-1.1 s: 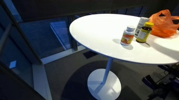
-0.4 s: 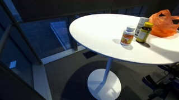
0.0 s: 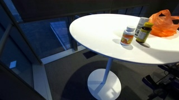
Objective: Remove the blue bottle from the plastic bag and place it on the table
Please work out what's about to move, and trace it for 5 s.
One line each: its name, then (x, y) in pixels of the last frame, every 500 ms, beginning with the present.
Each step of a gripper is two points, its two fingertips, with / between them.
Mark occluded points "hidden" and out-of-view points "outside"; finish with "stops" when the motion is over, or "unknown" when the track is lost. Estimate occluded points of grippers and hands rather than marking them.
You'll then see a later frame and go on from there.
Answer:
gripper: outside outside outside/(175, 7) outside/(173, 9) outside/(173, 14) outside/(166, 17) (173, 20)/(159, 20) (168, 23)/(155, 23) (166, 25)/(153, 25) (166, 25)/(153, 24) (164, 25)/(151, 25)

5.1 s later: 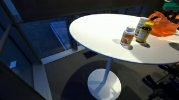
blue bottle: hidden hidden (160, 21) (161, 14) (162, 7) (161, 3) (161, 4) (154, 9) (150, 19) (148, 27) (147, 30)
gripper: (163, 26)/(150, 25) (160, 27)/(151, 27) (161, 24)/(152, 23) (166, 16)/(156, 16) (166, 7)/(157, 7) (165, 3)/(156, 3) (165, 5)/(155, 4) (157, 11)/(149, 10) (153, 20)/(146, 19) (153, 27)/(145, 27) (155, 25)/(144, 25)

